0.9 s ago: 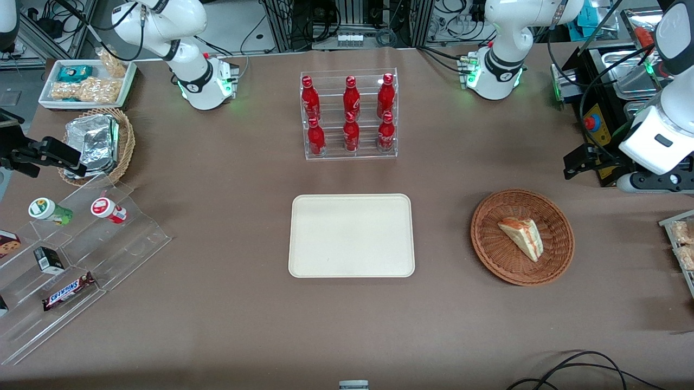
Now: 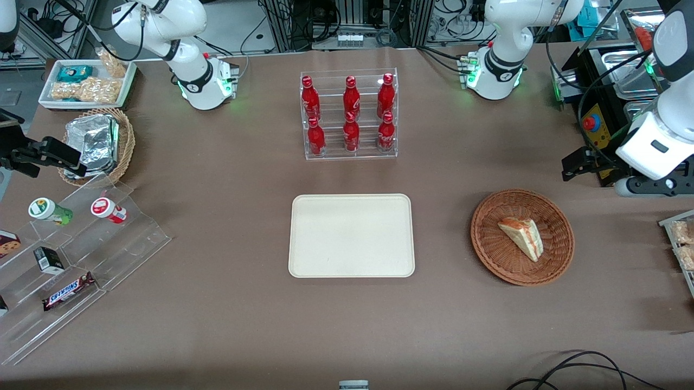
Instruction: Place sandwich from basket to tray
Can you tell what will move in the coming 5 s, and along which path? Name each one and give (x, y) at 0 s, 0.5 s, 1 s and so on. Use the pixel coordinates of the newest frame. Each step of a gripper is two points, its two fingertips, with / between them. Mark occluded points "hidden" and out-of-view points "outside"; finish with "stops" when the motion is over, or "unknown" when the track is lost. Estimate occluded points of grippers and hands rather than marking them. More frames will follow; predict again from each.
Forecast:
triangular sandwich: (523, 236) (523, 236) (523, 236) (523, 236) (523, 236) (526, 230) (483, 233) (404, 239) (361, 236) (357, 234) (353, 232)
gripper: (566, 177)/(609, 177) (552, 182)/(593, 182) (529, 213)/(562, 209) (523, 231)/(544, 212) (518, 239)/(532, 217) (526, 228)/(531, 219) (489, 227)/(493, 224) (405, 226)/(410, 225) (359, 220)/(363, 220) (353, 220)/(359, 220) (341, 223)/(365, 218)

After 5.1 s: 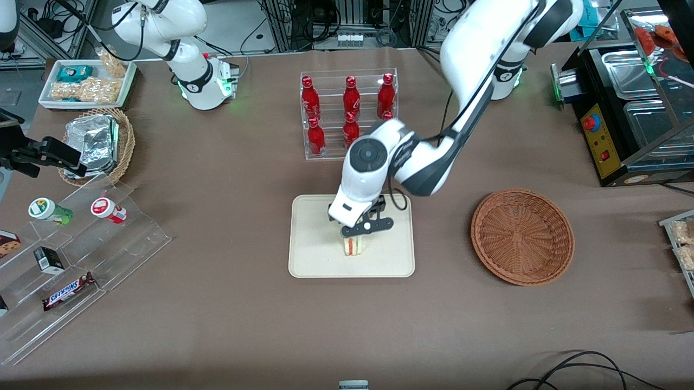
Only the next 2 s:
gripper: (341, 221)/(368, 216) (387, 197)/(421, 185) (445, 203)/(478, 190) (510, 171)/(548, 163) (551, 149)/(593, 154)

